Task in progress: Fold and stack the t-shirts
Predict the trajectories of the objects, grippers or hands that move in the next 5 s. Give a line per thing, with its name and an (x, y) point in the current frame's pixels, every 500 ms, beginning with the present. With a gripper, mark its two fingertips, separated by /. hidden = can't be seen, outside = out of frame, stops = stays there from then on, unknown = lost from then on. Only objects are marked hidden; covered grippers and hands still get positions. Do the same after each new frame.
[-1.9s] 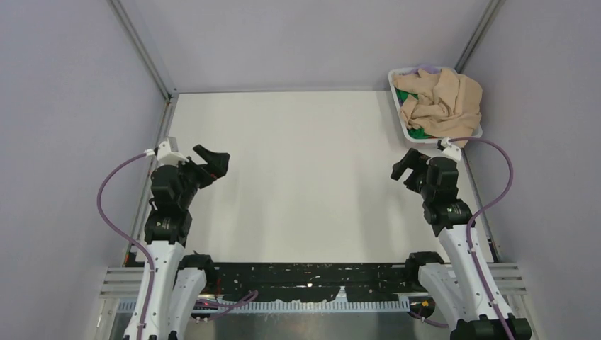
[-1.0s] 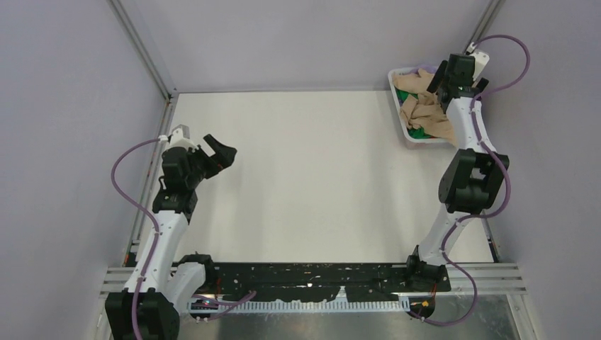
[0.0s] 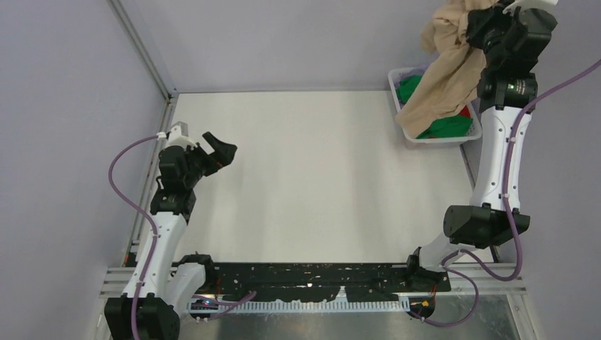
tan t-shirt: (448, 68) (396, 99) (341, 142) (308, 167) (307, 171) (308, 171) (309, 171) (305, 166) (298, 158) (295, 152) (299, 144)
robot's left gripper: (213, 156)/(234, 146) (209, 156)/(230, 146) (210, 160)/(231, 151) (230, 187)/(251, 178) (249, 201)/(271, 195) (261, 192)/(276, 189) (270, 185)/(271, 184) (259, 184)/(260, 184) (240, 163)/(240, 163) (175, 104)/(175, 104) (66, 110)/(67, 110)
robot's right gripper: (471, 14)/(474, 15) (348, 66)/(351, 64) (316, 137)/(318, 136) (287, 136)/(306, 125) (333, 169)/(358, 163) (346, 198)/(371, 195) (333, 224)/(355, 215) (329, 227)/(341, 220) (349, 182)/(351, 181) (410, 97)/(412, 97) (496, 95)/(499, 94)

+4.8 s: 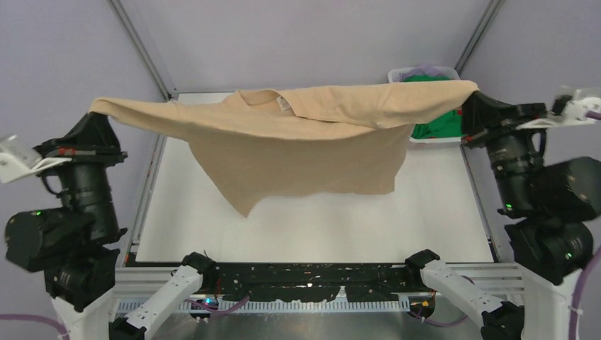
tan t-shirt: (297, 134) (303, 165) (312, 187) (319, 184) (320, 183) (321, 183) (318, 185) (315, 187) (317, 186) stops
robot's left gripper: (100, 103)/(101, 102) (75, 101)/(76, 101) (198, 122)/(206, 118) (214, 135)/(239, 125) (263, 139)/(284, 130) (266, 180)/(287, 170) (307, 226)/(329, 225) (314, 189)/(337, 191) (264, 201)/(287, 195) (267, 213)/(288, 206) (265, 160)/(291, 159)
robot's right gripper: (463, 86)/(466, 86) (489, 97)/(492, 96) (380, 99)/(383, 99) (347, 117)/(373, 115) (347, 187)/(372, 189) (348, 169)/(372, 175) (321, 128)/(343, 131) (330, 129)/(355, 130) (356, 196)/(382, 200) (367, 182)/(391, 192) (366, 176)/(389, 184)

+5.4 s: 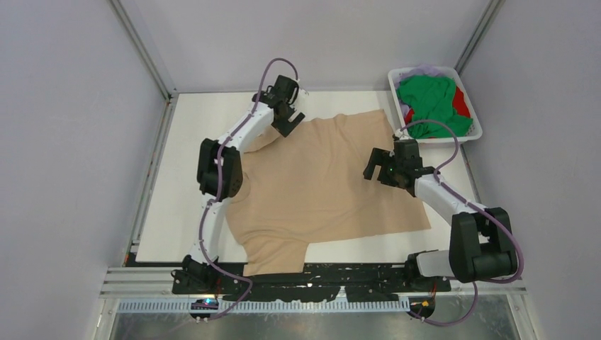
tan t-shirt: (319, 188) (317, 185) (315, 182) (313, 180) (313, 180) (312, 180) (310, 173) (307, 162) stops
robot's left gripper: (265, 115)/(283, 132) (263, 123)/(276, 143) (240, 93)/(258, 108) (201, 85)/(227, 86) (229, 127)/(255, 120) (252, 177)/(275, 168) (253, 163)/(273, 151) (246, 146)/(265, 131) (239, 154)/(263, 144) (237, 240)/(262, 239) (247, 255)/(262, 256)
robot's right gripper: (365, 174)/(388, 180) (366, 177)/(390, 182) (371, 176)/(396, 182) (373, 176)/(398, 182) (362, 166)/(387, 171) (354, 175)/(378, 180) (348, 165)/(371, 171) (342, 142)/(364, 148) (356, 139)/(379, 147) (366, 157)/(388, 167) (368, 160)/(390, 170)

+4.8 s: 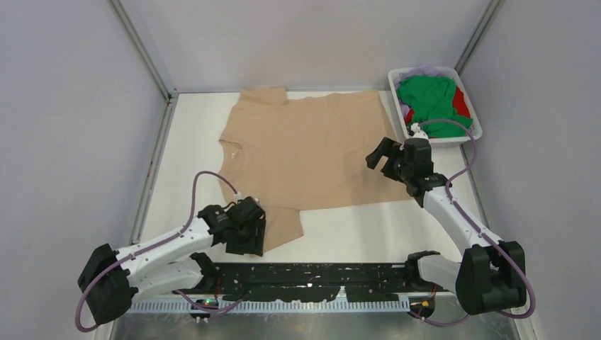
tan t-shirt: (306, 160) (306, 160) (306, 160) (306, 160) (306, 160) (306, 160) (304, 162) (307, 172) (310, 172) (312, 165) (314, 157)
robot's left gripper: (243, 252)/(261, 253) (251, 256)/(260, 256) (255, 253)/(255, 253) (250, 254)/(250, 254) (249, 253)/(250, 253) (249, 253)/(249, 253) (248, 253)/(249, 253) (246, 261)/(247, 261) (258, 248)/(258, 248) (261, 190)/(261, 190) (254, 158)/(255, 158)
robot's right gripper: (367, 159)/(389, 169) (372, 161)/(395, 172) (386, 177)/(410, 190) (398, 201)/(417, 216) (398, 194)/(410, 203) (401, 191)/(408, 196) (402, 196)/(404, 197) (404, 220)/(406, 221) (401, 218)/(403, 219) (401, 199)/(403, 199) (402, 181)/(403, 182)

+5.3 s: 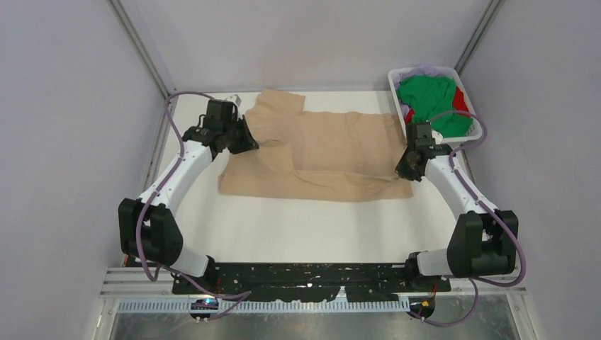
tan t-shirt: (315, 153) (315, 152) (315, 151) (315, 151) (315, 151) (318, 165) (322, 186) (322, 202) (320, 207) stops
robot's left gripper: (256, 146)/(256, 146) (243, 136)/(266, 129) (252, 162)/(273, 152) (252, 168)/(273, 157) (251, 174)/(272, 163) (255, 185)/(277, 175) (255, 220)/(278, 211) (253, 234)/(277, 226) (248, 240)/(271, 232) (246, 183)/(271, 173) (253, 114)/(277, 110)
robot's right gripper: (402, 175)/(403, 176) (392, 161)/(413, 173) (368, 164)/(391, 173) (370, 151)/(393, 161) (353, 164)/(378, 169) (358, 187)/(383, 191) (369, 220)/(396, 226) (368, 231)/(395, 238) (367, 236)/(393, 245) (368, 189)/(394, 198) (382, 174)/(407, 187)

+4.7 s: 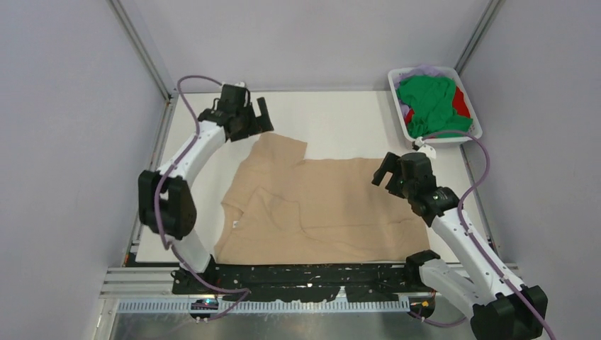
robot's left gripper: (248, 136)/(273, 129) (256, 125)/(278, 120) (263, 132)/(282, 123) (270, 140)/(283, 136) (275, 140)/(275, 140) (268, 137)/(269, 137) (259, 134)/(259, 134) (262, 133)/(263, 133) (263, 134)/(264, 134) (268, 142)/(269, 142) (267, 163)/(267, 163)
robot's right gripper: (375, 176)/(401, 186) (378, 179)/(401, 191) (379, 180)/(403, 192) (380, 180)/(404, 192) (383, 180)/(407, 191) (384, 151)/(408, 161) (370, 131)/(393, 140) (371, 141)/(392, 148) (383, 151)/(387, 153) (385, 154)/(386, 154) (384, 166)/(385, 166)

